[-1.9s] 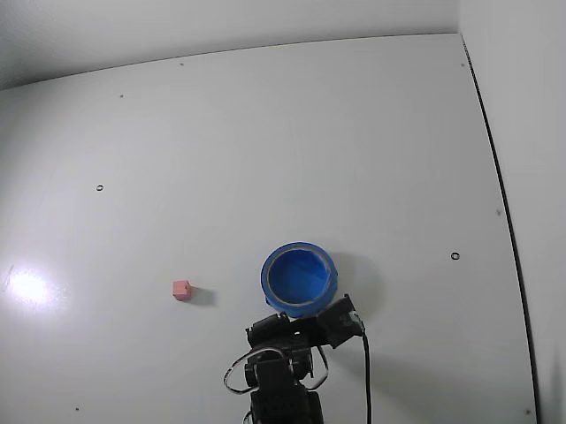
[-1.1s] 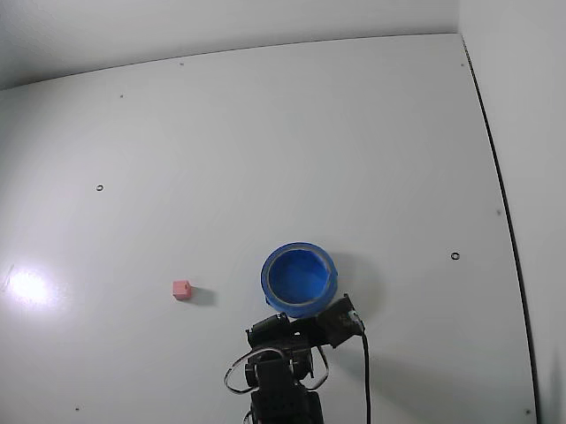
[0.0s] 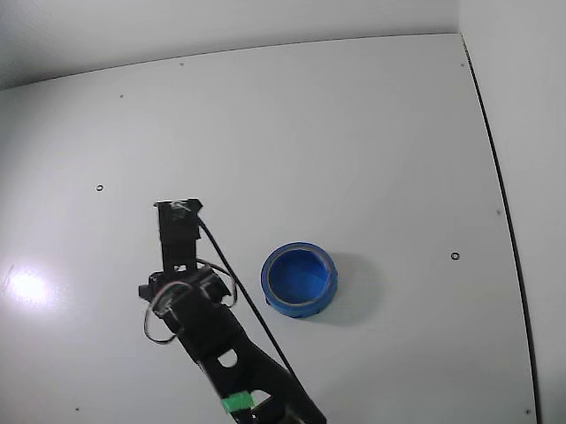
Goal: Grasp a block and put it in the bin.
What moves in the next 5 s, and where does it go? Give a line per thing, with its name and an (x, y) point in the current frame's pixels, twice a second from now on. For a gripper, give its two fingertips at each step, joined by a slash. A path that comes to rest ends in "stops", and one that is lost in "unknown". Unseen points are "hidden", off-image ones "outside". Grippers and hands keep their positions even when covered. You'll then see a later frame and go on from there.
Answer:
gripper: (188, 279)/(145, 272) (184, 289)/(145, 283) (187, 293)/(150, 288) (191, 298)/(156, 296) (192, 281)/(156, 277) (191, 280)/(181, 279) (214, 251)/(204, 246) (274, 225)/(266, 217) (314, 258)/(306, 249) (315, 263)/(297, 242) (311, 229)/(311, 228)

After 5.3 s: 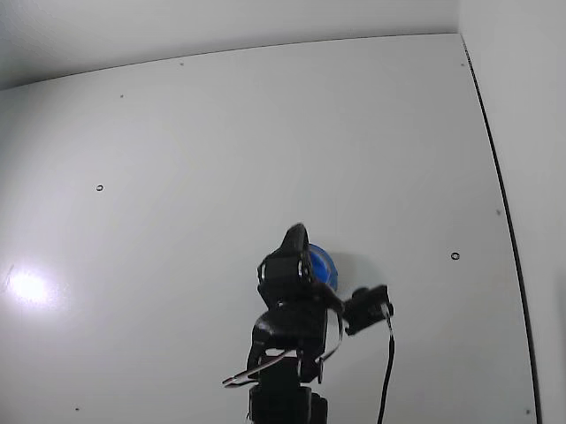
gripper: (299, 225)/(299, 224) (310, 333)/(310, 332) (308, 338)/(308, 337) (302, 338)/(302, 337) stops

